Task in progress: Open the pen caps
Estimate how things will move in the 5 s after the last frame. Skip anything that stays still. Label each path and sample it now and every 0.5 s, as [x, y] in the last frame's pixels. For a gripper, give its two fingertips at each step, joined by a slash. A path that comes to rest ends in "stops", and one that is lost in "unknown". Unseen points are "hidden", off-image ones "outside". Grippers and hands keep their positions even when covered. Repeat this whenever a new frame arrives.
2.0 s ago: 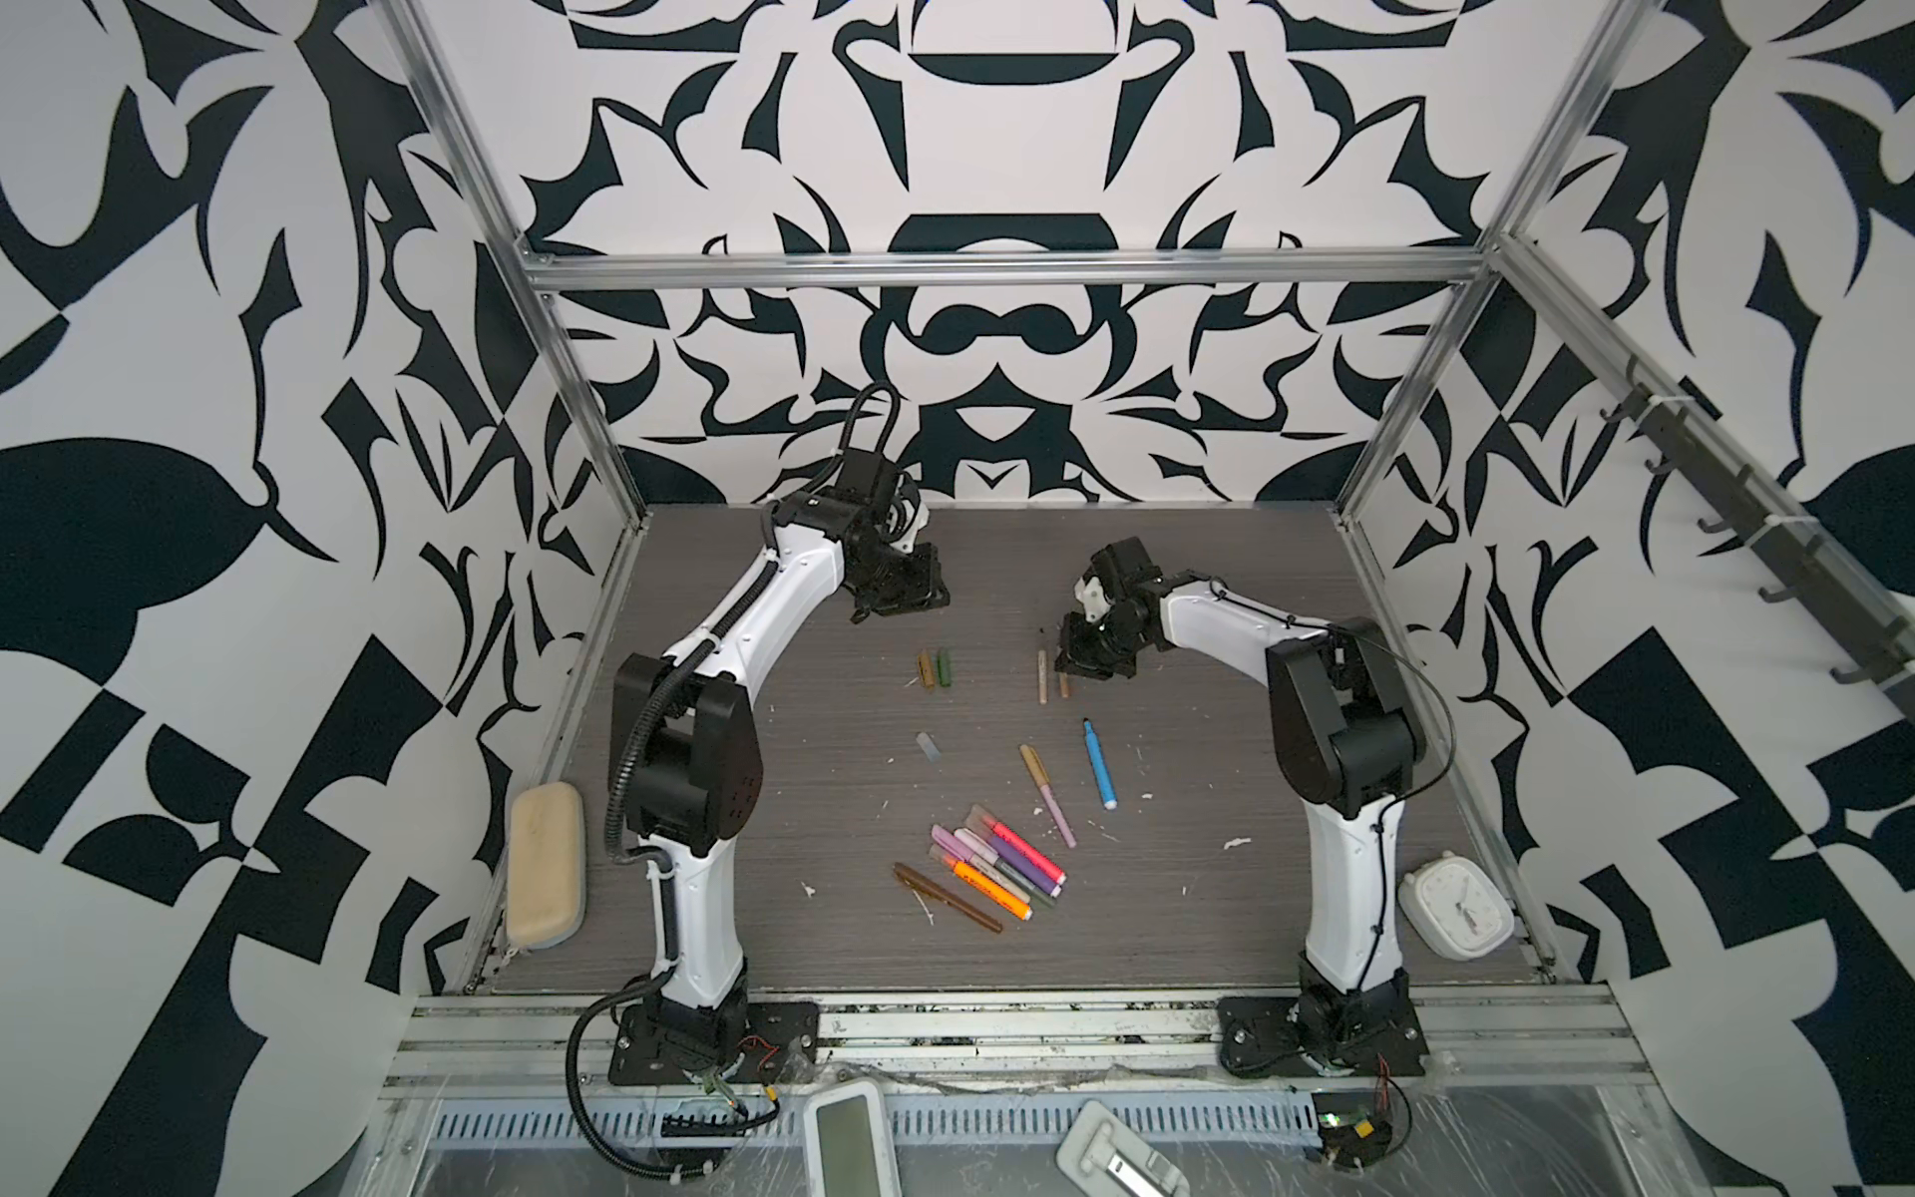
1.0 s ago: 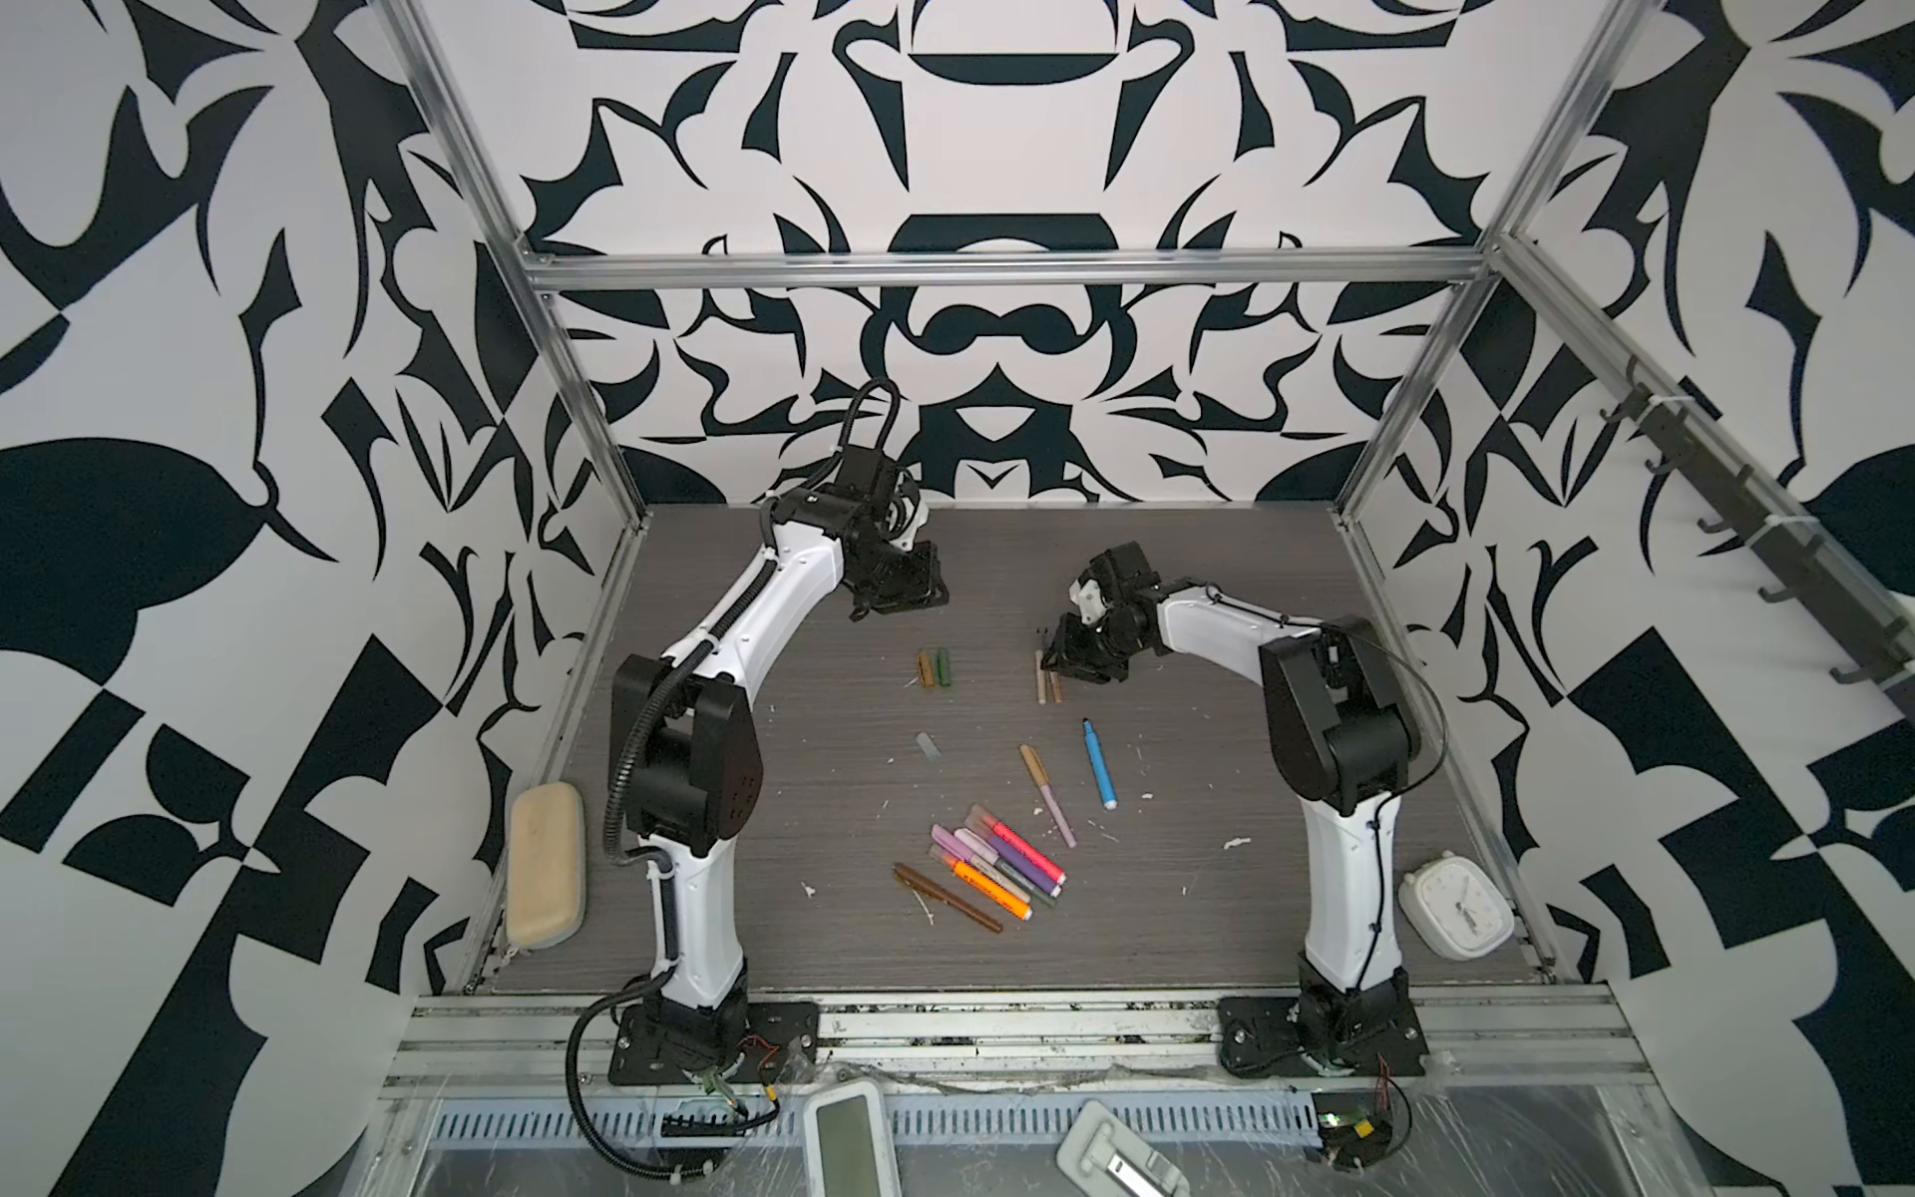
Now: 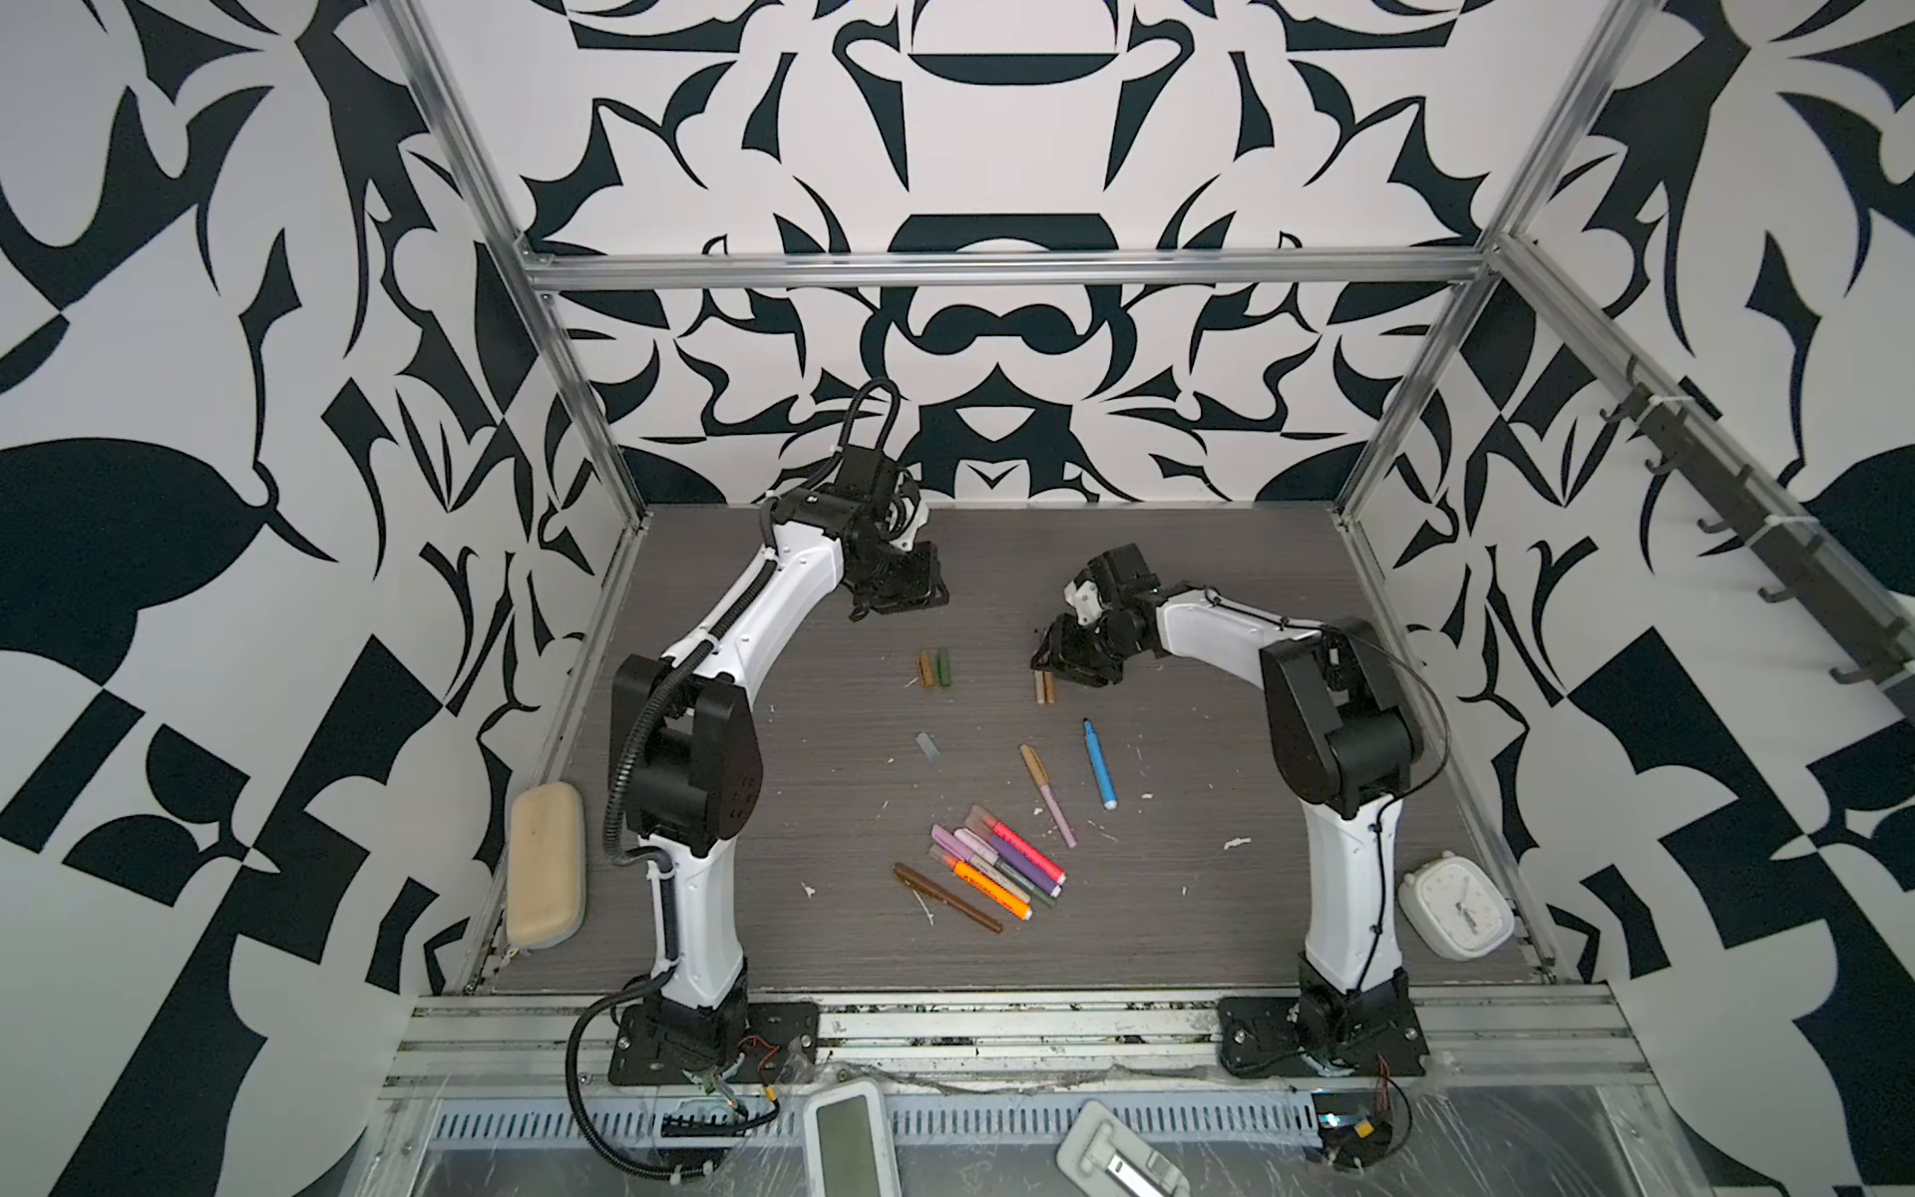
robot's left gripper: [929, 601]/[946, 598] [929, 601]/[947, 598] [932, 599]/[949, 596] [931, 596]/[949, 593] [932, 595]/[949, 592] [931, 586]/[954, 582] [987, 718]/[1012, 708] [991, 728]/[1017, 719] [998, 740]/[1024, 731] [1027, 743]/[1032, 741] [1020, 746]/[1027, 744]
robot's right gripper: [1032, 664]/[1054, 673] [1060, 678]/[1087, 681] [1027, 791]/[1055, 779] [1047, 823]/[1073, 811] [1057, 833]/[1067, 829] [1067, 824]/[1073, 822] [1028, 837]/[1033, 835] [1034, 830]/[1039, 829] [1038, 815]/[1043, 813] [1036, 813]/[1041, 812] [1033, 805]/[1059, 798]

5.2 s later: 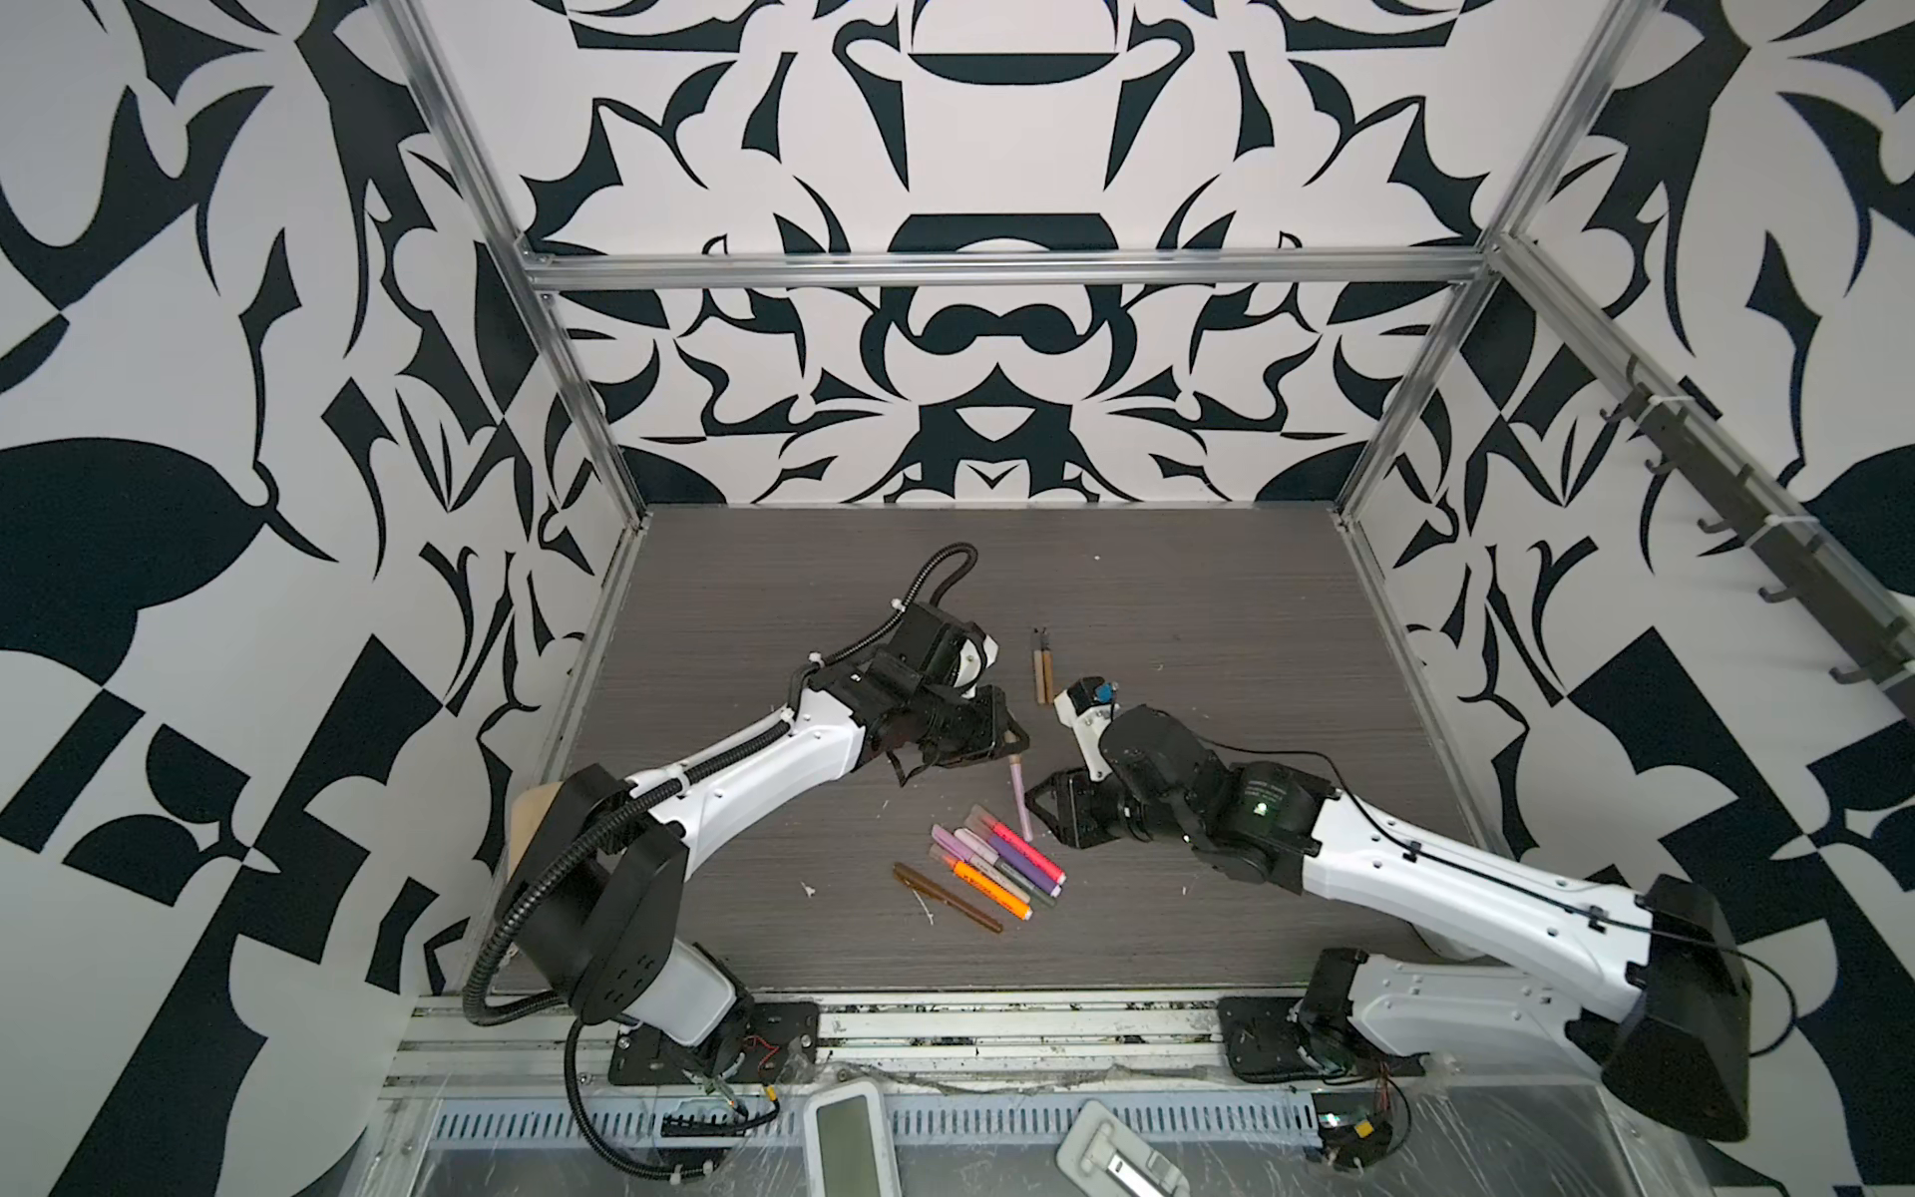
pink pen: [1017, 790] [1024, 785] [1031, 779] [1068, 802] [1089, 813] [1094, 807] [1108, 780] stops
orange pen cap: [1011, 751] hidden hidden [937, 619] [923, 628] [903, 642] [897, 658] [891, 666] [894, 671] [898, 676] [913, 679]
robot's left gripper: [1019, 745]/[1026, 744] [1028, 735]/[1035, 733] [1032, 738]/[1038, 735] [959, 614]/[965, 611] [941, 636]/[948, 633] [905, 634]/[912, 632] [895, 660]/[902, 658] [892, 670]/[899, 668] [900, 674]/[906, 671] stops
robot's right gripper: [1026, 800]/[1051, 794] [1024, 796]/[1047, 793] [1029, 796]/[1033, 796] [1062, 842]/[1066, 841] [1090, 852]/[1094, 852] [1092, 846]/[1097, 845] [1107, 804]/[1112, 803] stops

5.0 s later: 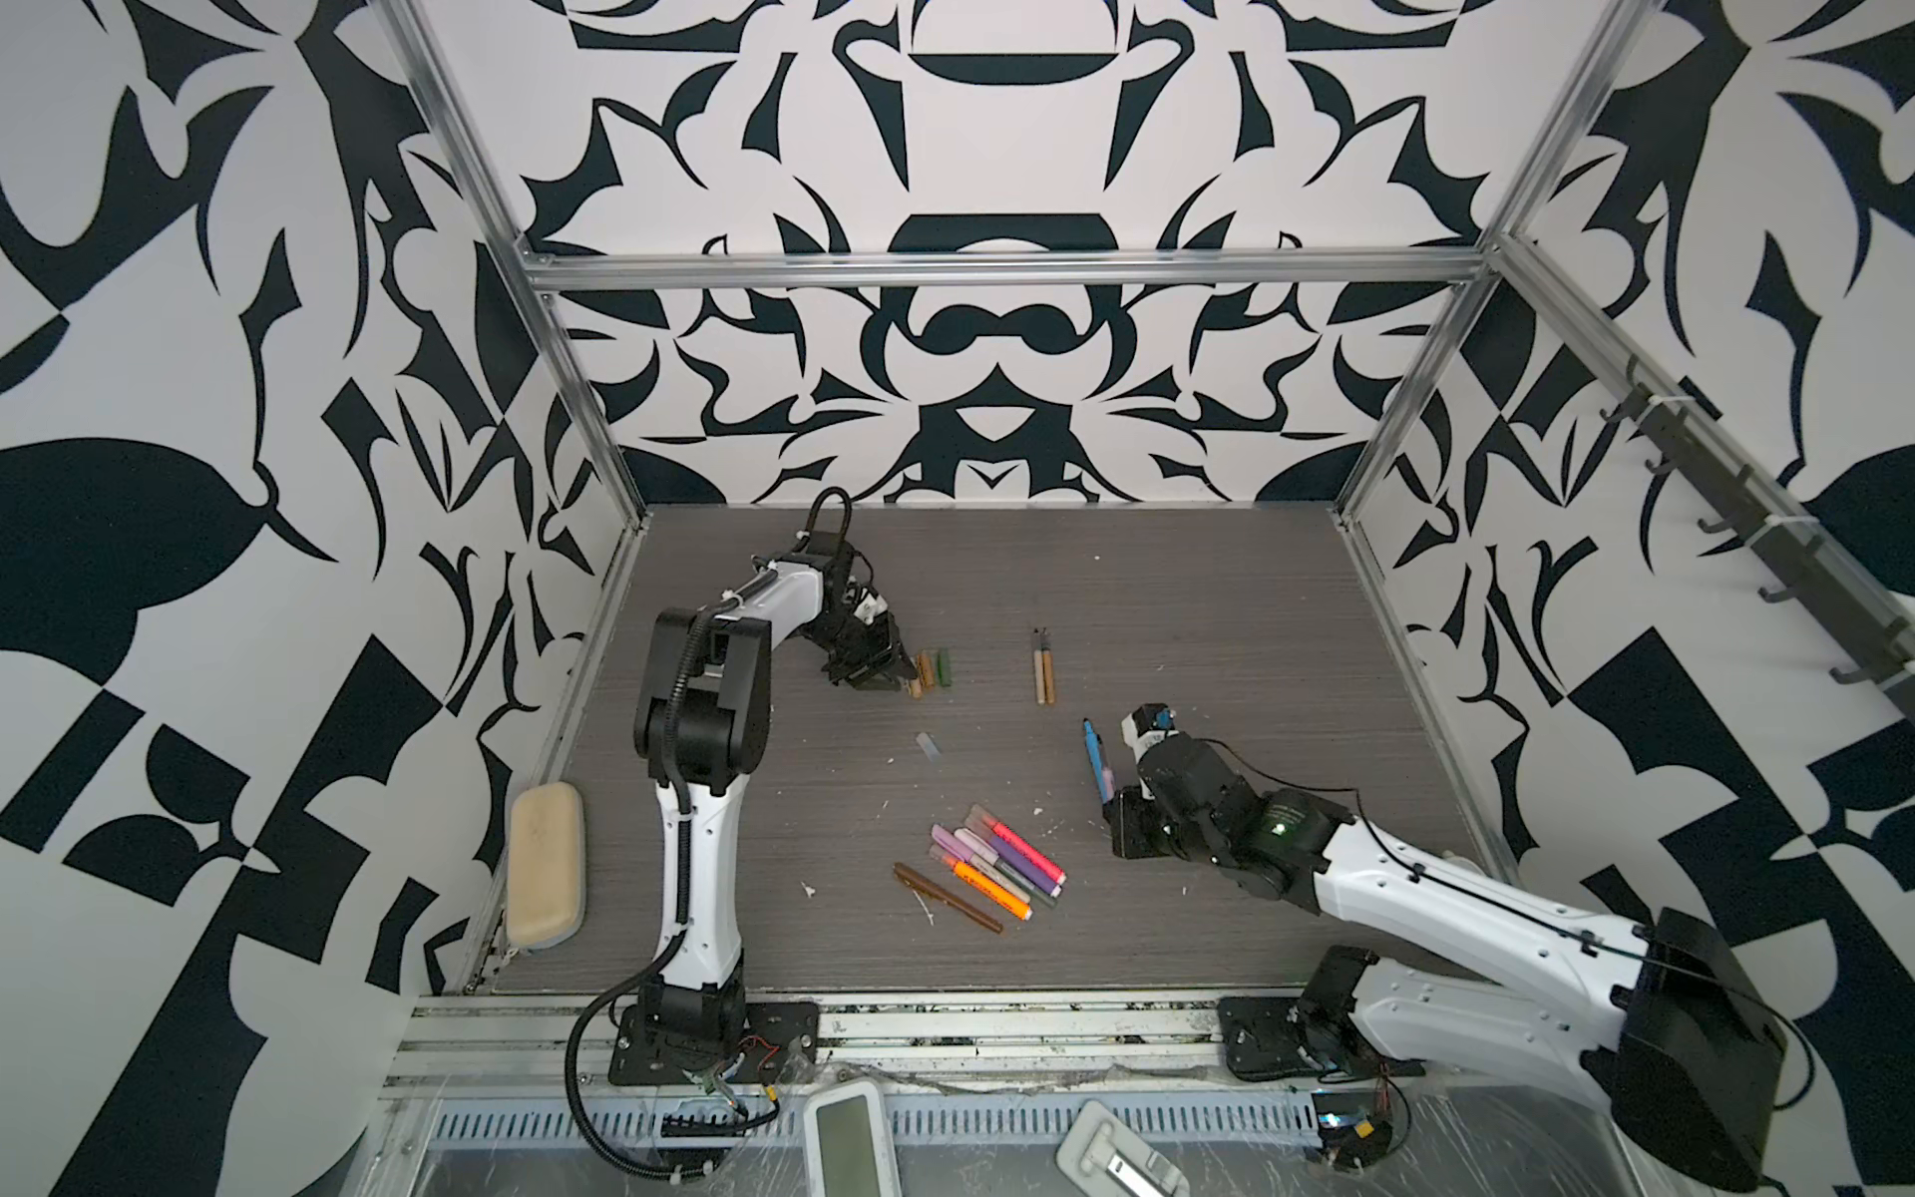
pink pen: [1107, 775] [1104, 775] [1091, 710] [1075, 668] stops
robot's left gripper: [900, 684]/[916, 675] [899, 672]/[917, 662] [886, 624]/[908, 614] [882, 616]/[905, 606] [886, 615]/[908, 605] [886, 614]/[909, 604] [886, 616]/[909, 606] [886, 616]/[909, 606] [886, 615]/[908, 606] [870, 594]/[894, 585] [865, 590]/[889, 582]
robot's right gripper: [1106, 811]/[1111, 811] [1106, 812]/[1111, 812] [1094, 721]/[1099, 721] [1061, 677]/[1065, 678] [1061, 680]/[1065, 681] [1052, 678]/[1068, 682] [1038, 669]/[1066, 678] [1029, 661]/[1071, 675] [1039, 666]/[1082, 678] [1021, 839]/[1050, 824] [989, 918]/[1010, 900]

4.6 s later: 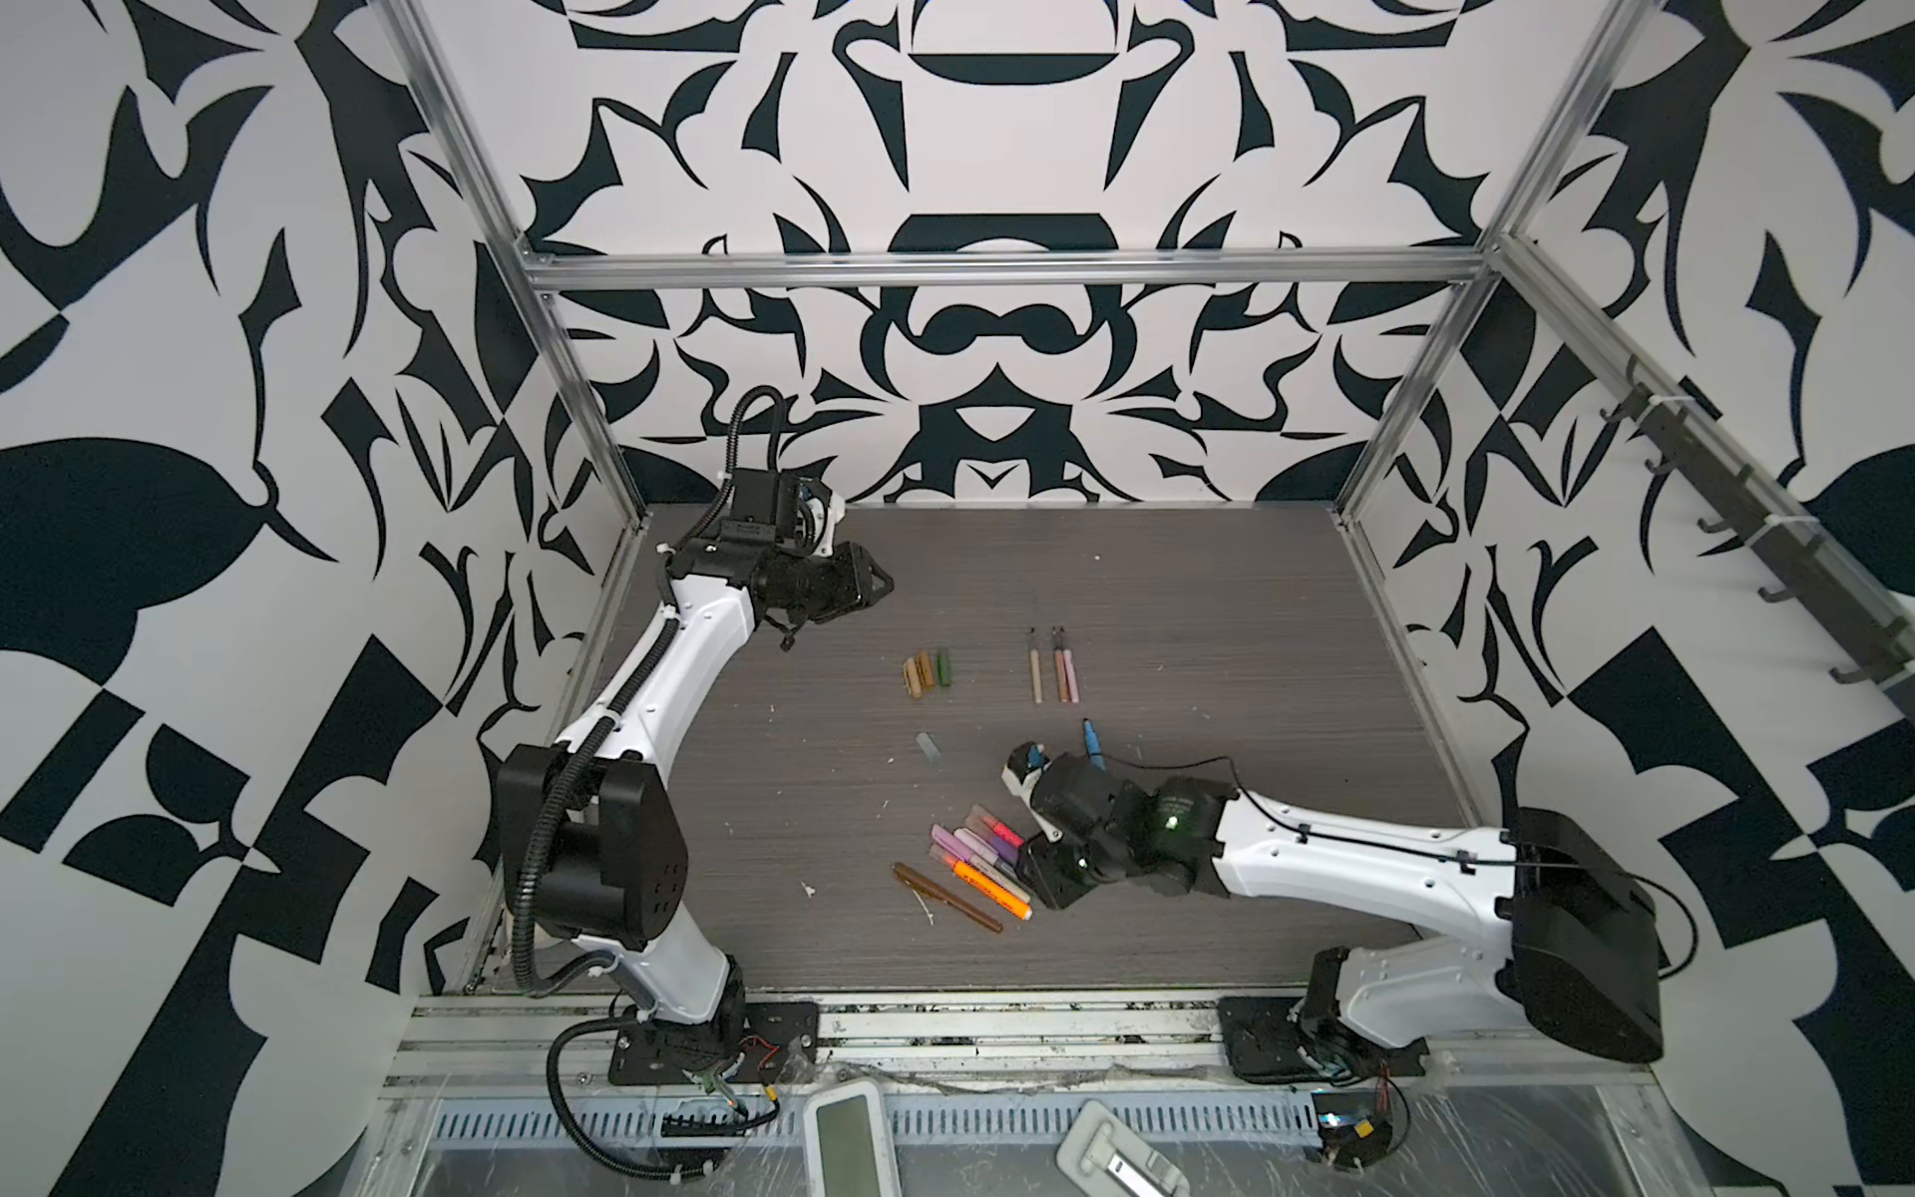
brown pen: [948, 898] [948, 898] [948, 898] [946, 890] [934, 853] [969, 791] [973, 776] [977, 761] stops
dark brown pen cap: [913, 877] [913, 877] [913, 877] [911, 868] [904, 823] [949, 758] [957, 743] [965, 730] stops
robot's left gripper: [868, 593]/[892, 584] [865, 590]/[889, 581] [864, 589]/[888, 581] [861, 589]/[886, 581] [870, 636]/[893, 623] [920, 711]/[945, 696] [943, 719]/[968, 705] [954, 724]/[977, 712] [975, 719]/[982, 716] stops
robot's right gripper: [1018, 871]/[1045, 854] [986, 923]/[1007, 904] [964, 928]/[984, 909] [965, 923]/[970, 917] [956, 881]/[961, 876] [995, 815]/[1000, 813] [984, 815]/[989, 813] [985, 787]/[990, 786] stops

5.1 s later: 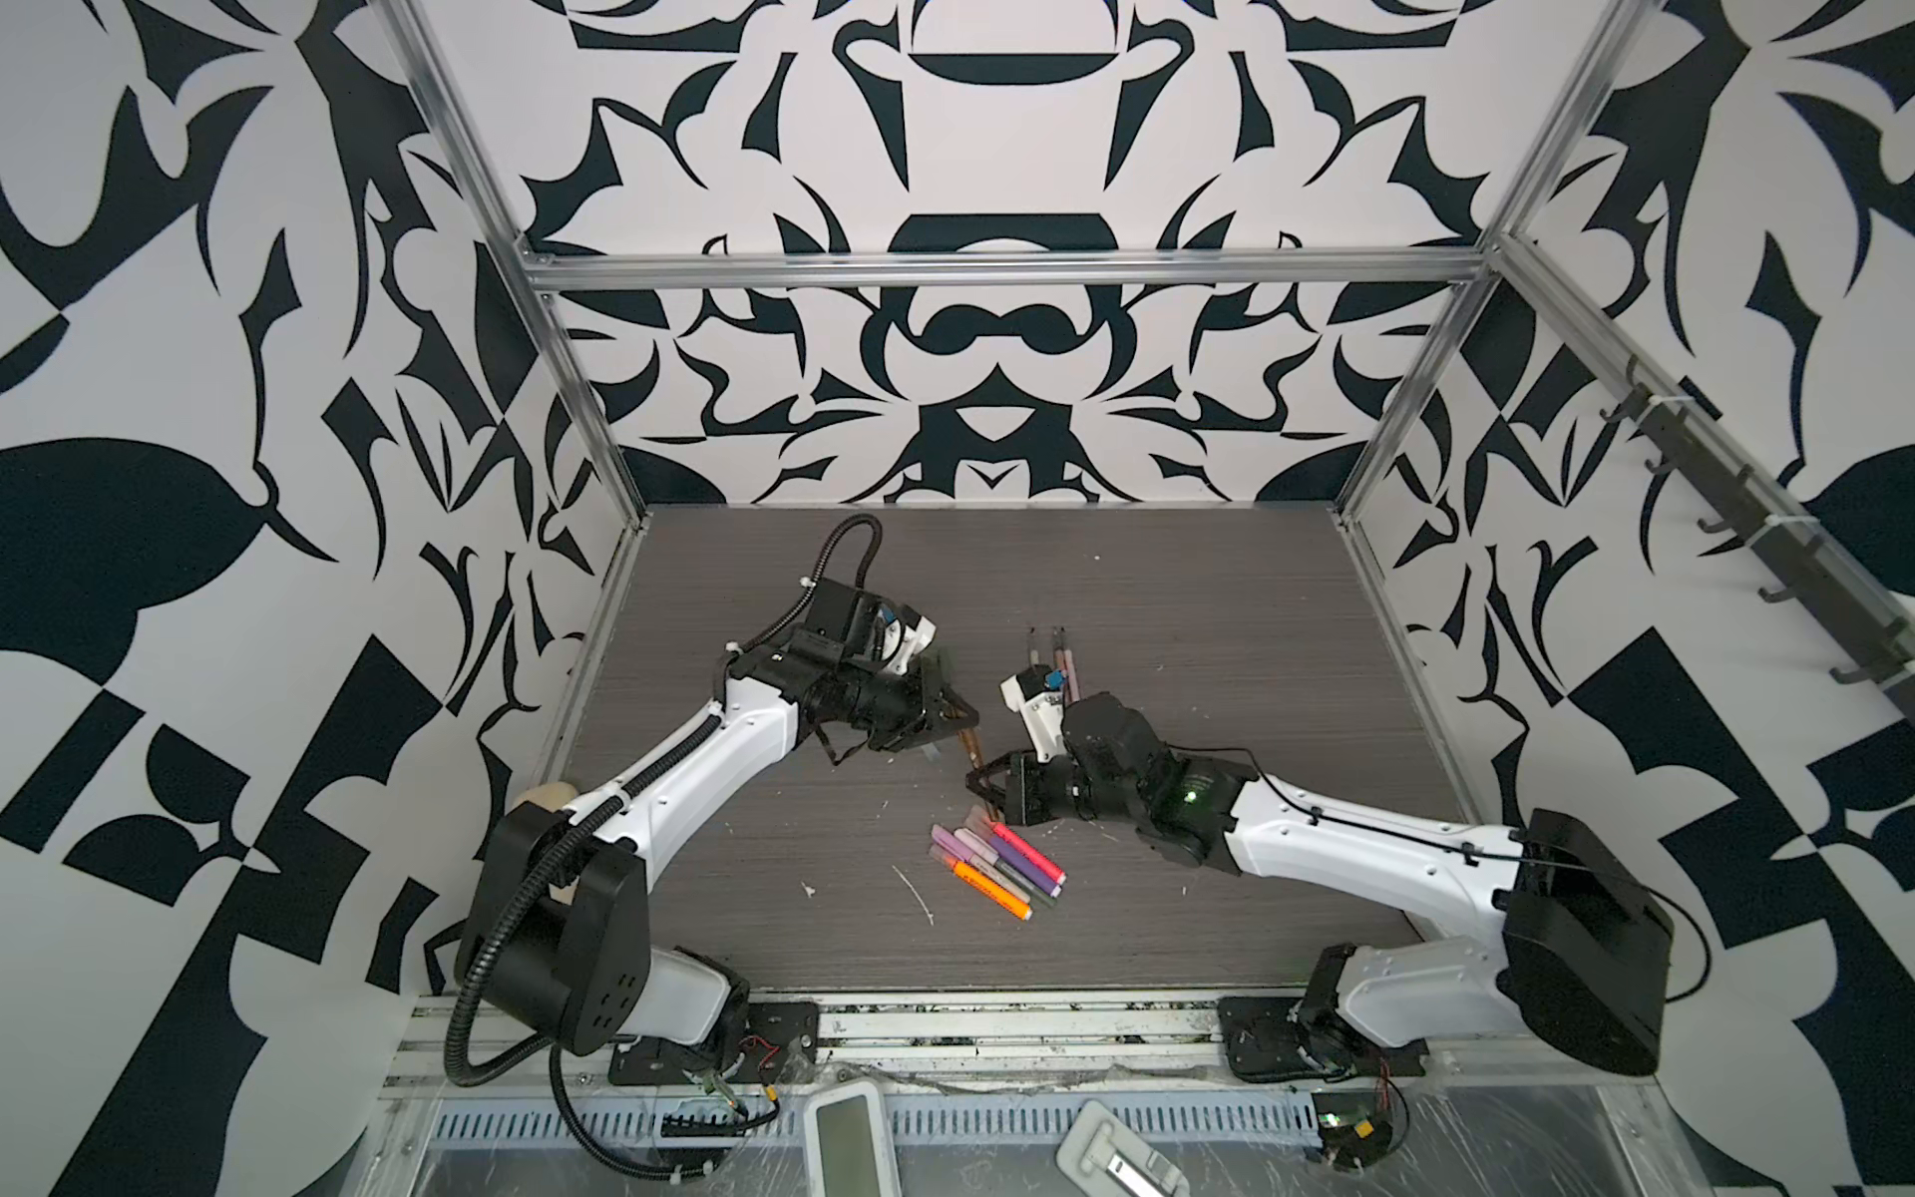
brown pen: [976, 757] [994, 828] [1020, 827] [1047, 814] [1074, 801] stops
dark brown pen cap: [967, 730] [922, 688] [907, 680] [897, 677] [887, 674] [889, 679] stops
robot's left gripper: [965, 720]/[972, 716] [917, 675]/[923, 670] [911, 674]/[918, 670] [875, 638]/[882, 635] [883, 671]/[889, 667] [887, 680]/[896, 674] [888, 678]/[900, 670] [895, 676]/[901, 672] [895, 676]/[901, 672] [891, 685]/[900, 679] [885, 691]/[896, 684]
robot's right gripper: [970, 787]/[975, 786] [992, 859]/[998, 858] [999, 853]/[1004, 853] [1030, 832]/[1035, 832] [1063, 819]/[1068, 819] stops

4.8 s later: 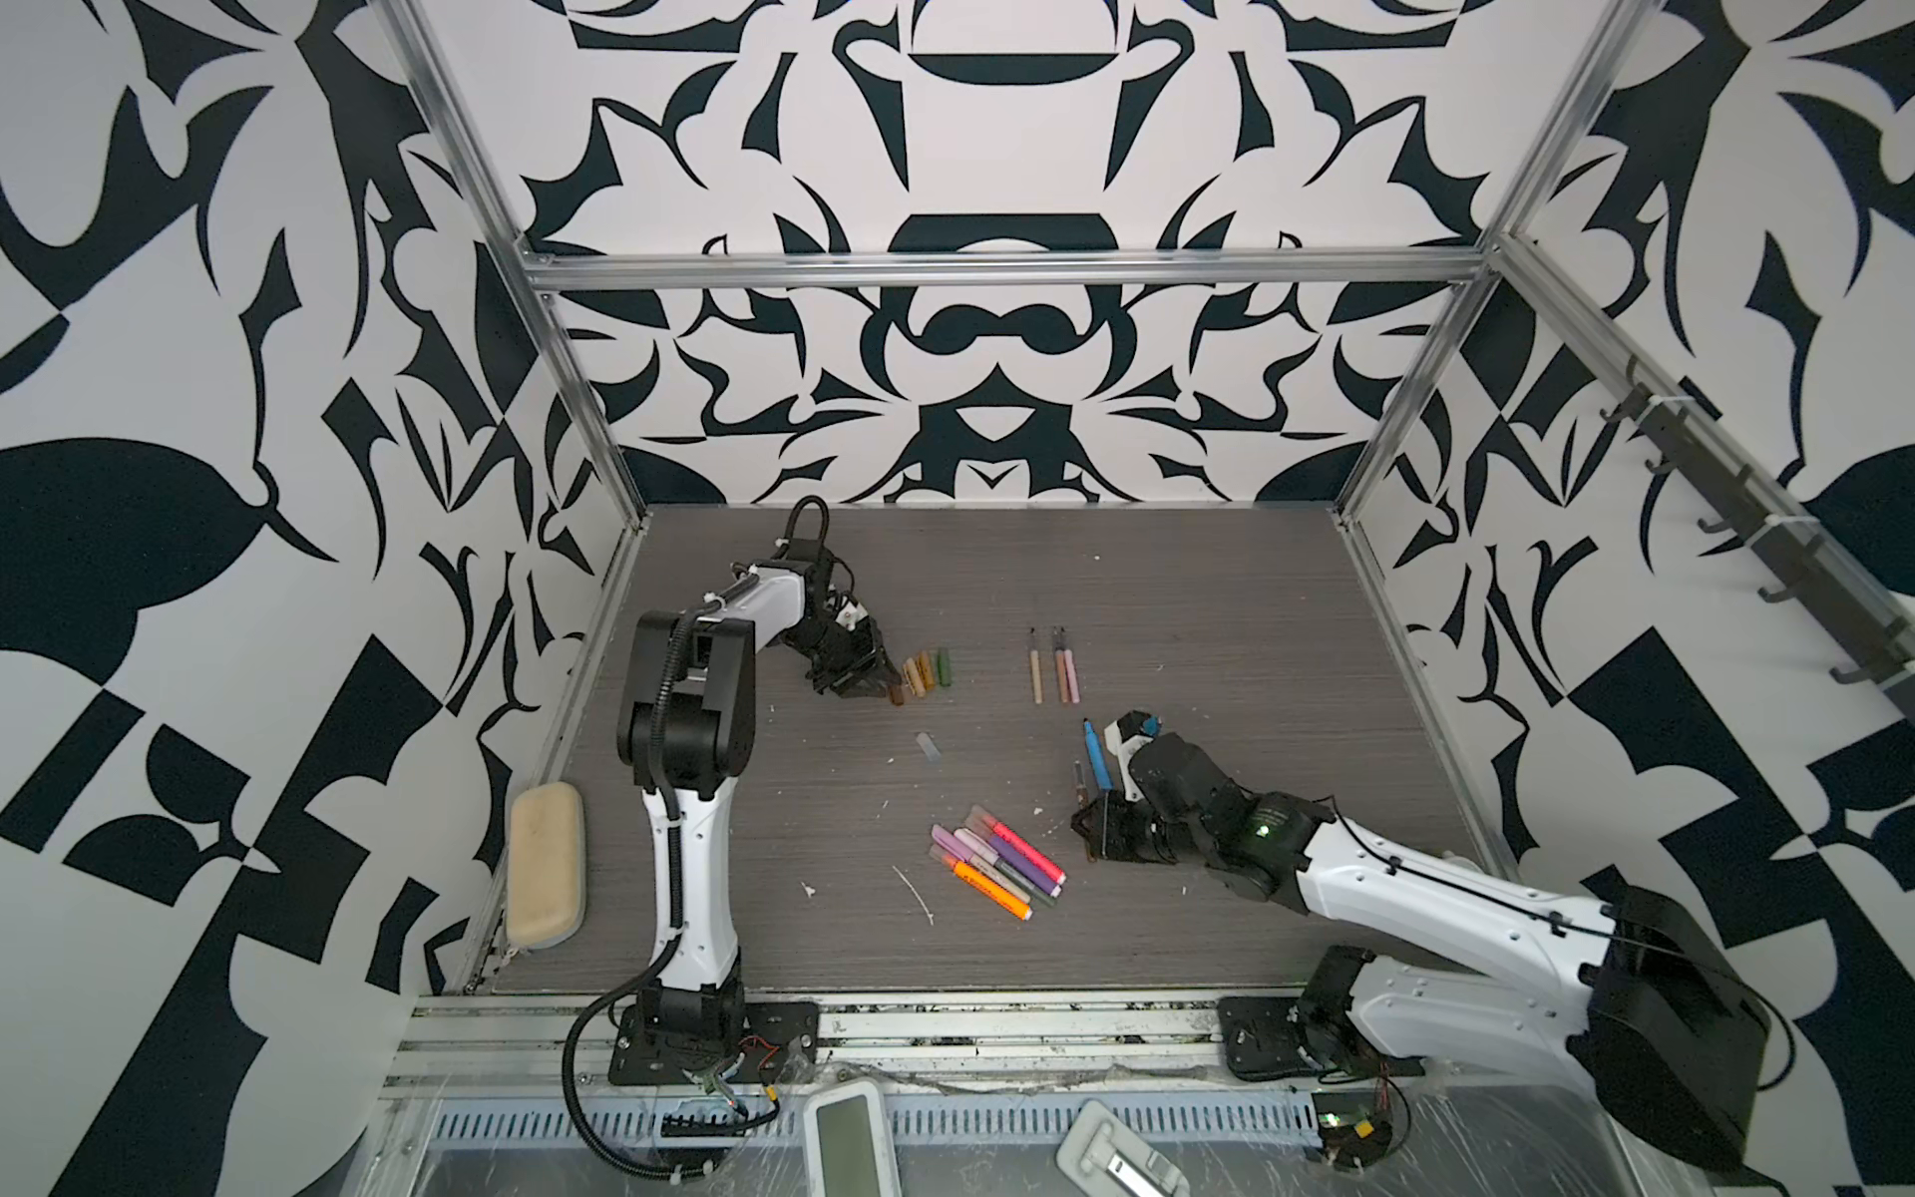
brown pen: [1083, 802] [1084, 805] [1086, 807] [1086, 808] [1089, 773] [1097, 725] [1114, 646] [1103, 657] stops
robot's left gripper: [884, 690]/[899, 680] [886, 689]/[897, 681] [893, 683]/[903, 676] [900, 686]/[910, 678] [904, 683]/[913, 675] [897, 681]/[912, 670] [891, 639]/[907, 628] stops
robot's right gripper: [1074, 822]/[1079, 823] [1077, 824]/[1082, 825] [1078, 824]/[1083, 825] [1077, 826]/[1082, 827] [1078, 827]/[1083, 828] [1101, 723]/[1106, 724] [1097, 660]/[1101, 662] [1089, 671]/[1093, 672] stops

